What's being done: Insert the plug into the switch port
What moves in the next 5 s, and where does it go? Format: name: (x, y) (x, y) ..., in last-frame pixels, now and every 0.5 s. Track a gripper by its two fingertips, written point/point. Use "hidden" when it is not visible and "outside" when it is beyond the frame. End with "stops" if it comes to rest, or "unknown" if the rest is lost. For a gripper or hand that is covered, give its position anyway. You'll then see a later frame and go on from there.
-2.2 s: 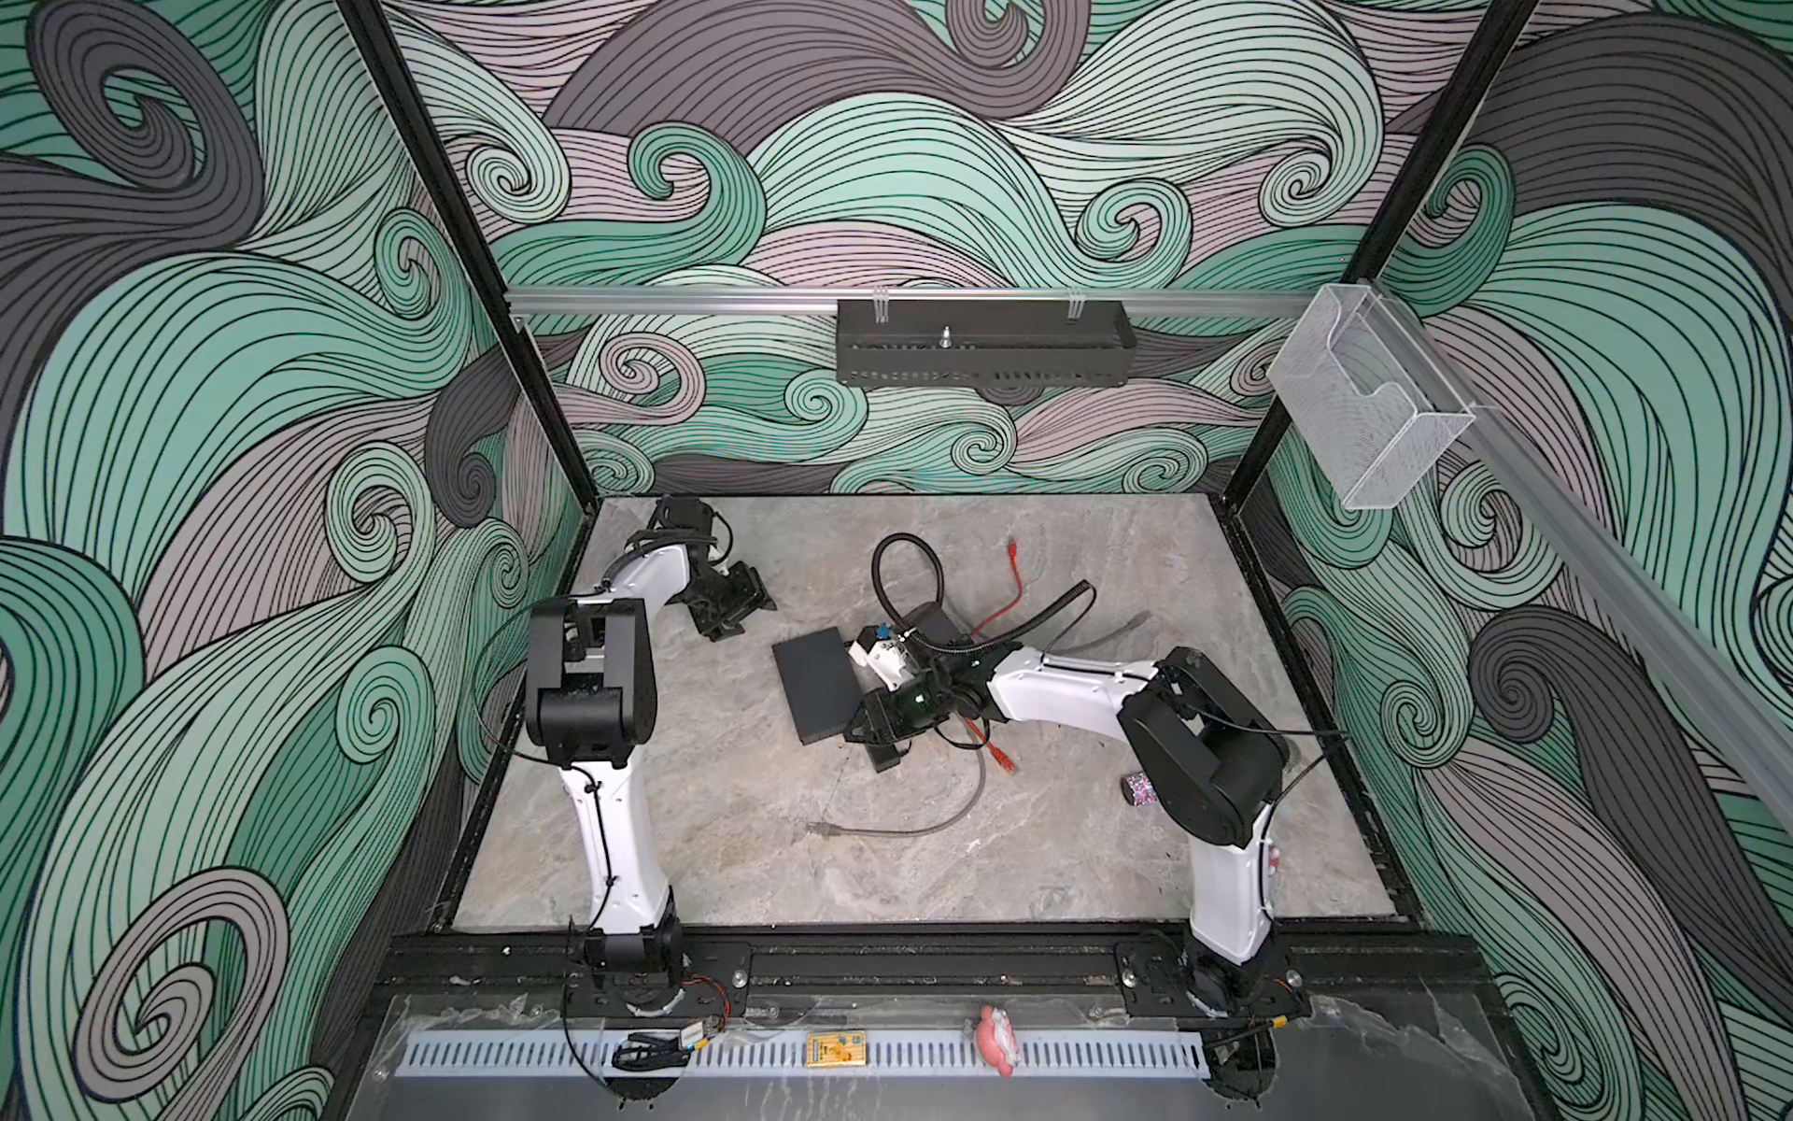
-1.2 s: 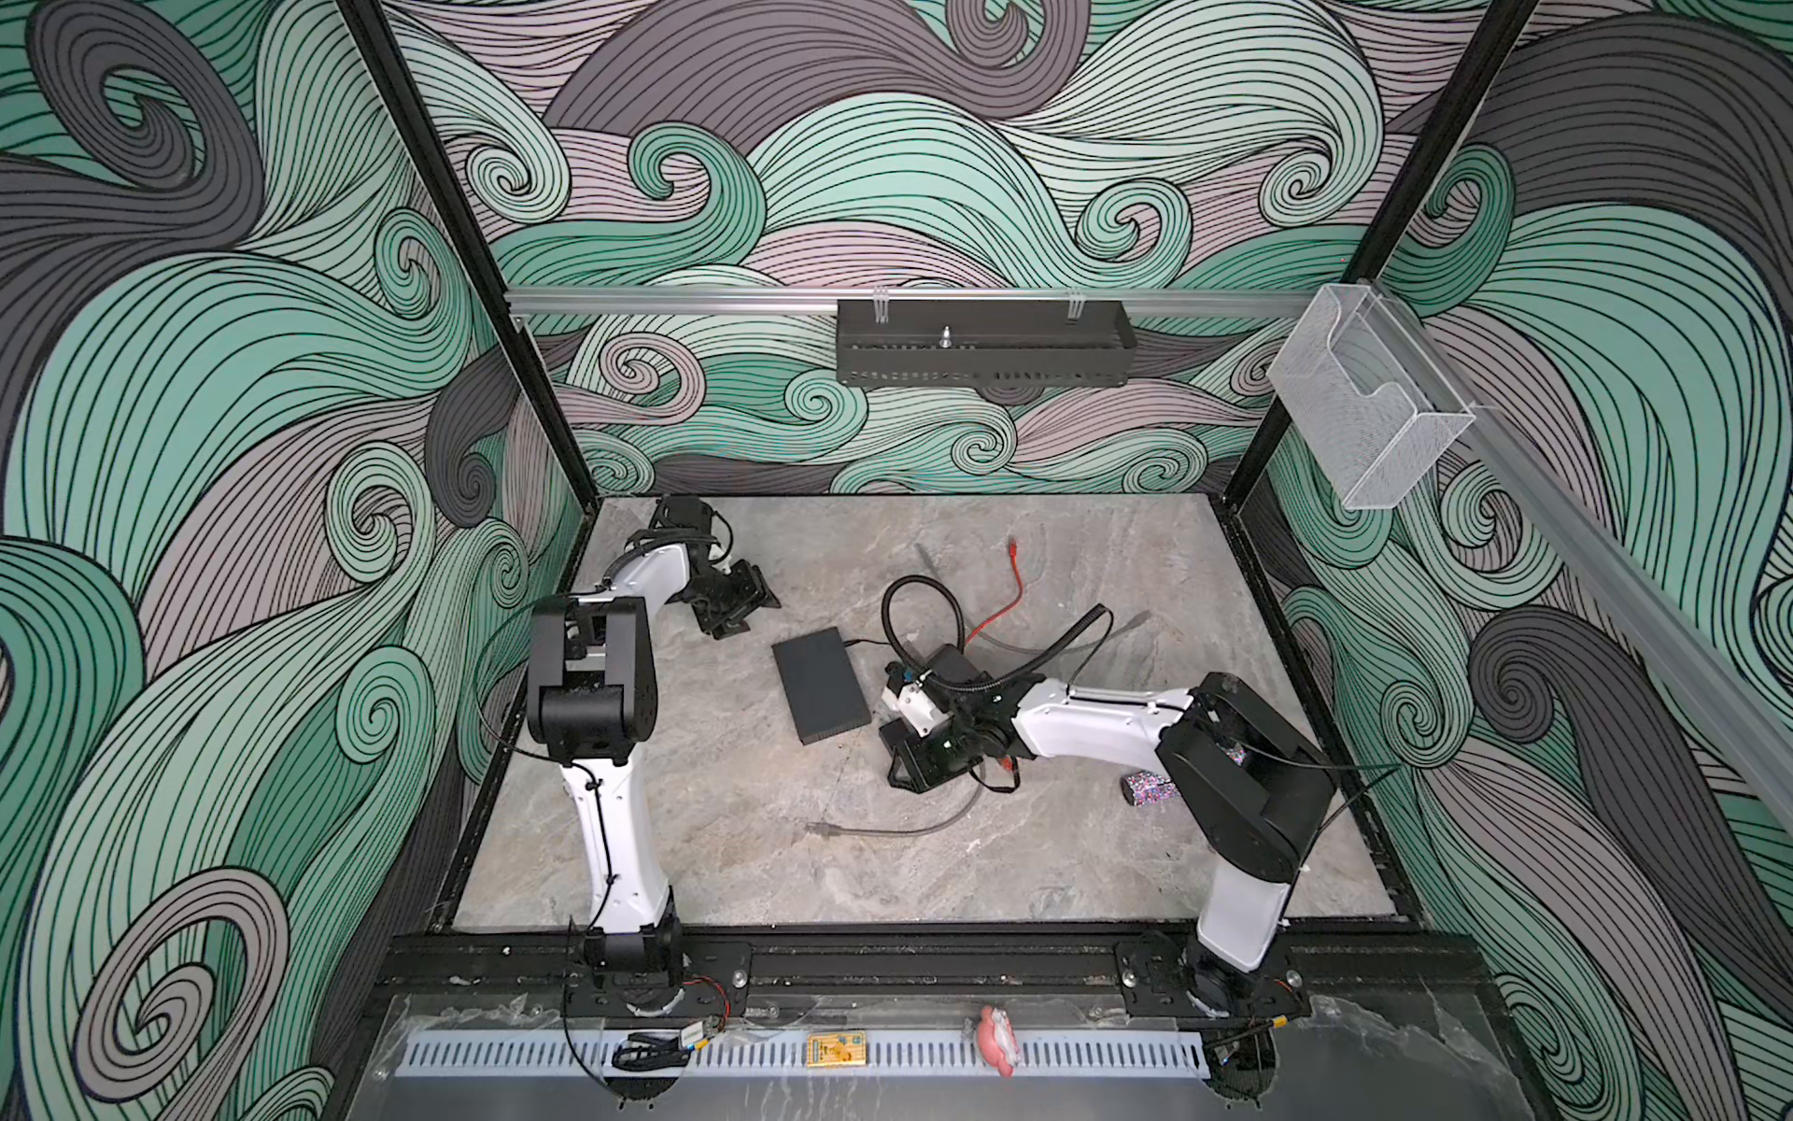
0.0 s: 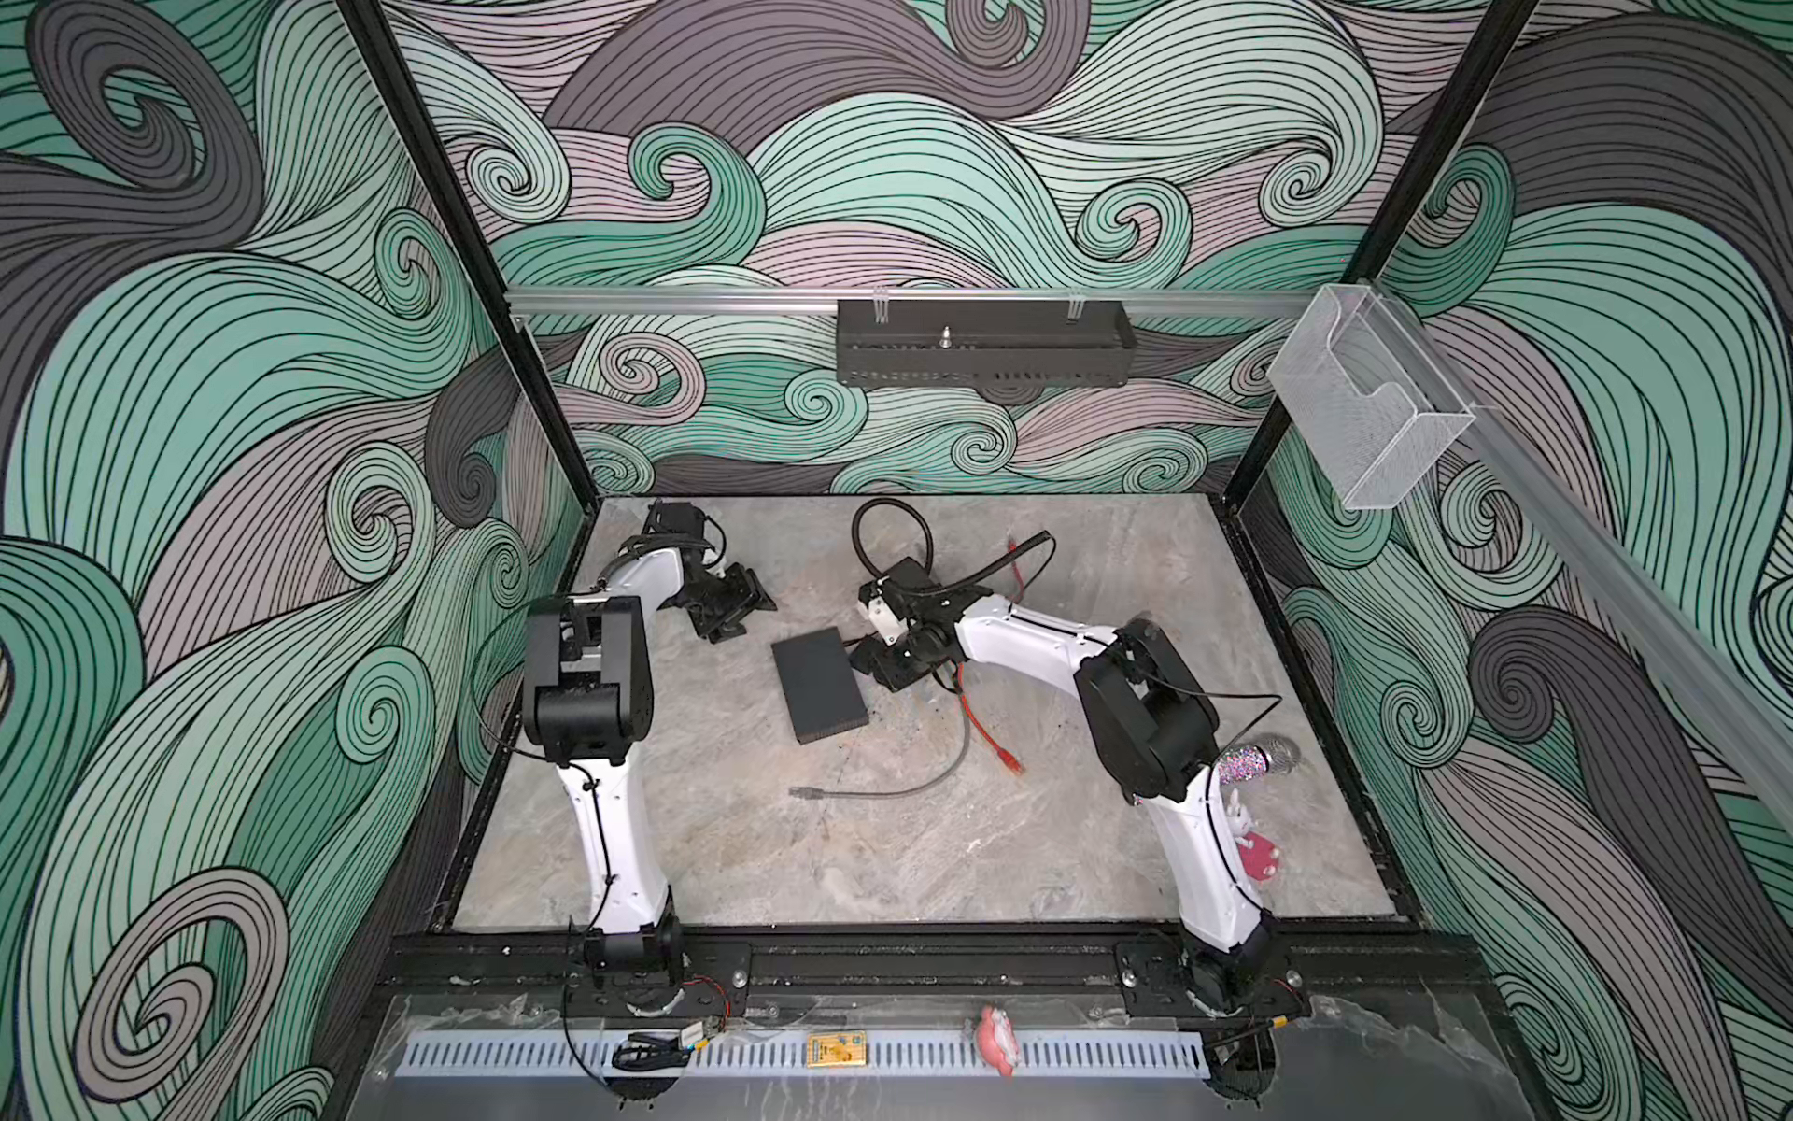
black power adapter with cord: hidden hidden hidden (885, 633) (864, 619) (852, 608) stops
left gripper: (776, 608)/(745, 633) (782, 589)/(754, 614) (796, 600)/(768, 625) (801, 622)/(770, 647) (793, 652)/(765, 681) (795, 673)/(772, 703) (801, 678)/(779, 707) (786, 678)/(759, 708) (770, 678)/(740, 709) (756, 680)/(728, 713) (751, 683)/(721, 717)
right gripper: (849, 661)/(883, 687) (863, 692)/(885, 712) (841, 743)/(863, 751) (852, 706)/(877, 720) (859, 676)/(882, 689) (866, 645)/(889, 657) (871, 647)/(896, 662) (871, 703)/(900, 719) (871, 759)/(905, 776) (851, 800)/(889, 818) (835, 807)/(876, 831)

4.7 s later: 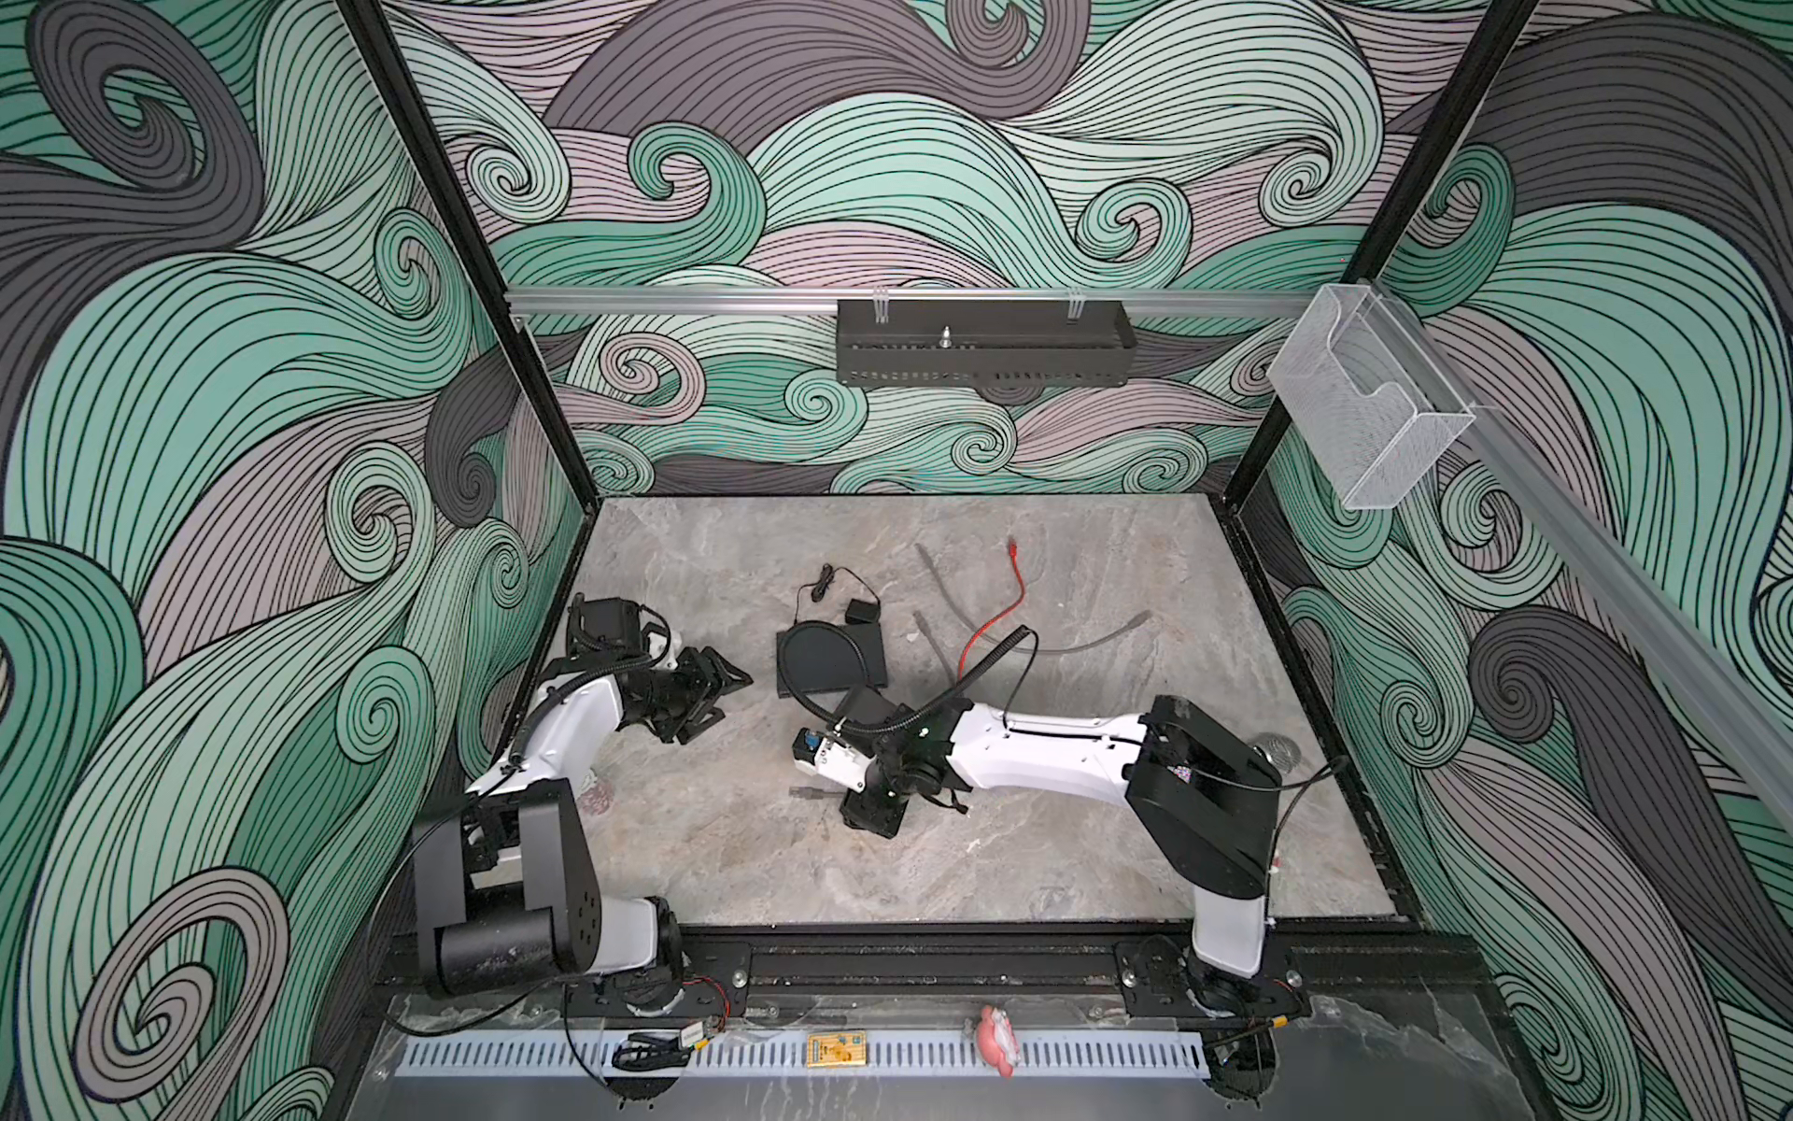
grey ethernet cable with plug: (944, 715) (944, 715) (944, 715) (944, 715) (944, 715) (948, 709) (951, 699) (950, 692) (950, 692) (967, 709) (988, 706)
red ethernet cable: (975, 656) (975, 656) (975, 656) (975, 656) (975, 656) (978, 656) (981, 656) (981, 656) (981, 656) (986, 656) (1019, 650)
left gripper: (751, 681)/(723, 715) (751, 684)/(720, 717) (751, 683)/(721, 717) (753, 680)/(723, 716) (754, 678)/(726, 715) (755, 675)/(731, 713) (765, 666)/(747, 706) (779, 656)/(768, 695) (807, 656)/(793, 692) (821, 656)/(804, 689) (830, 656)/(812, 687)
right gripper: (843, 816)/(883, 835) (832, 803)/(873, 829) (832, 800)/(871, 824) (830, 796)/(870, 820) (829, 793)/(869, 816) (846, 771)/(873, 785) (861, 731)/(875, 738) (863, 703)/(871, 712) (866, 709)/(874, 717) (877, 757)/(888, 765) (915, 772)/(926, 783)

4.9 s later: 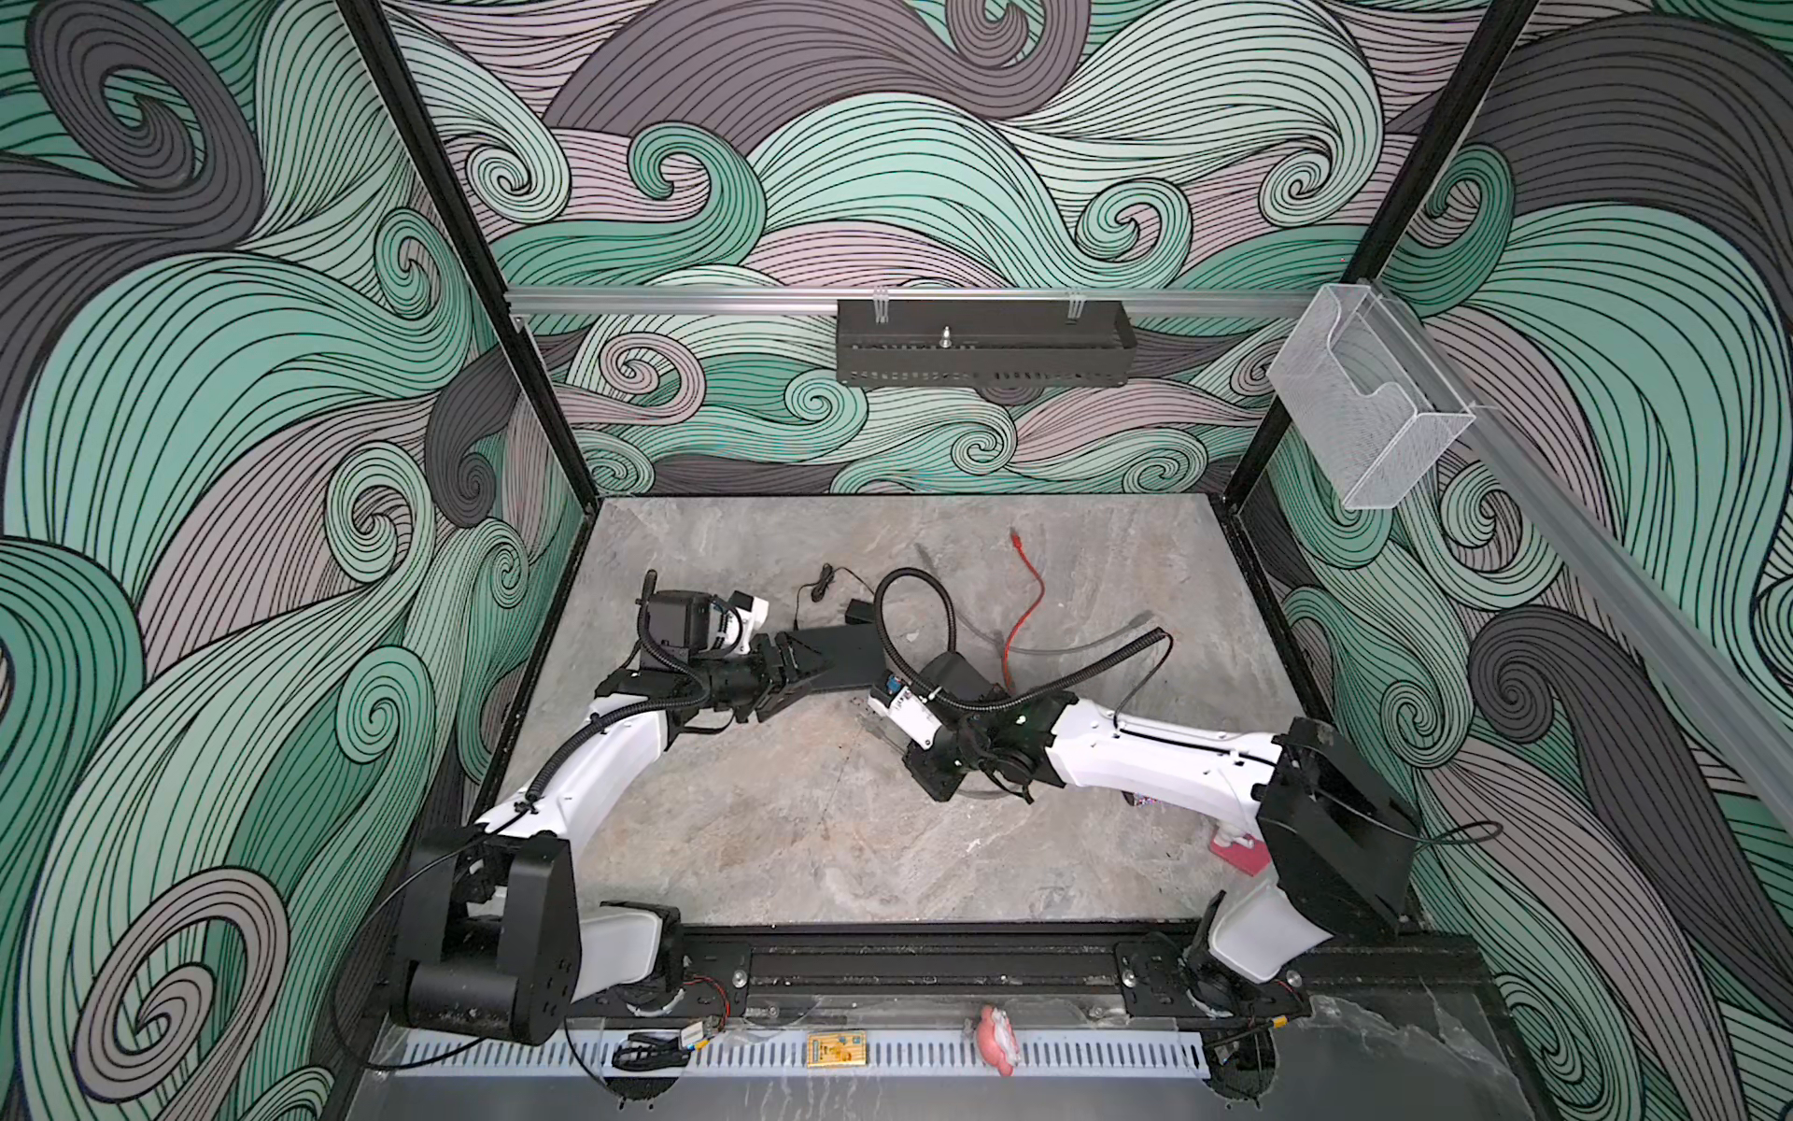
left gripper: (829, 656)/(812, 687) (832, 659)/(812, 687) (832, 661)/(812, 689) (831, 659)/(810, 685) (826, 639)/(800, 667) (815, 622)/(788, 651) (811, 609)/(785, 640) (810, 595)/(786, 625) (788, 591)/(764, 616) (763, 614)/(733, 632) (771, 630)/(738, 644)
right gripper: (913, 771)/(924, 782) (922, 776)/(933, 788) (924, 779)/(936, 790) (927, 771)/(938, 783) (923, 771)/(934, 782) (914, 762)/(926, 773) (904, 758)/(915, 769) (896, 759)/(908, 771) (894, 756)/(905, 767) (887, 745)/(898, 756) (885, 736)/(896, 747)

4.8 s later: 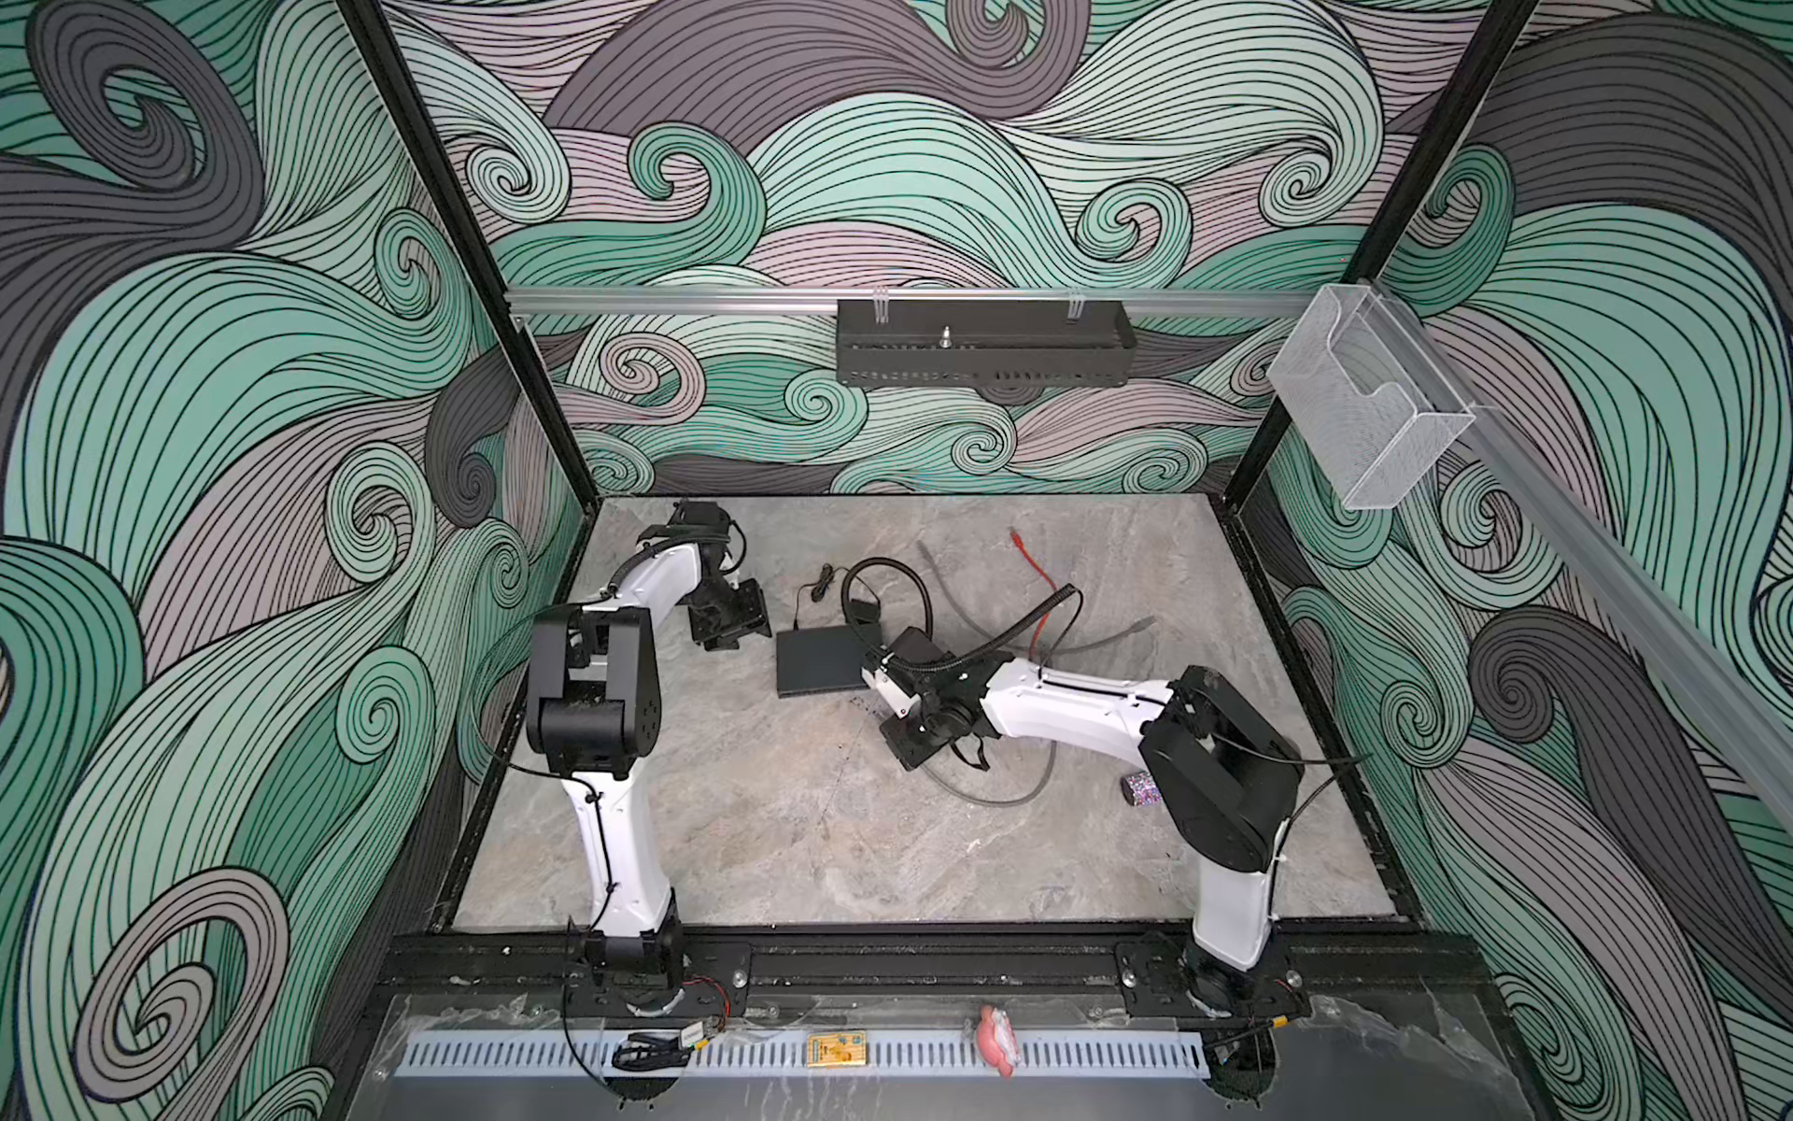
left gripper: (770, 633)/(737, 647) (772, 624)/(740, 640) (774, 618)/(743, 635) (776, 626)/(747, 645) (785, 635)/(756, 654) (796, 647)/(765, 664) (793, 653)/(765, 670) (810, 625)/(782, 642) (815, 629)/(786, 646) stops

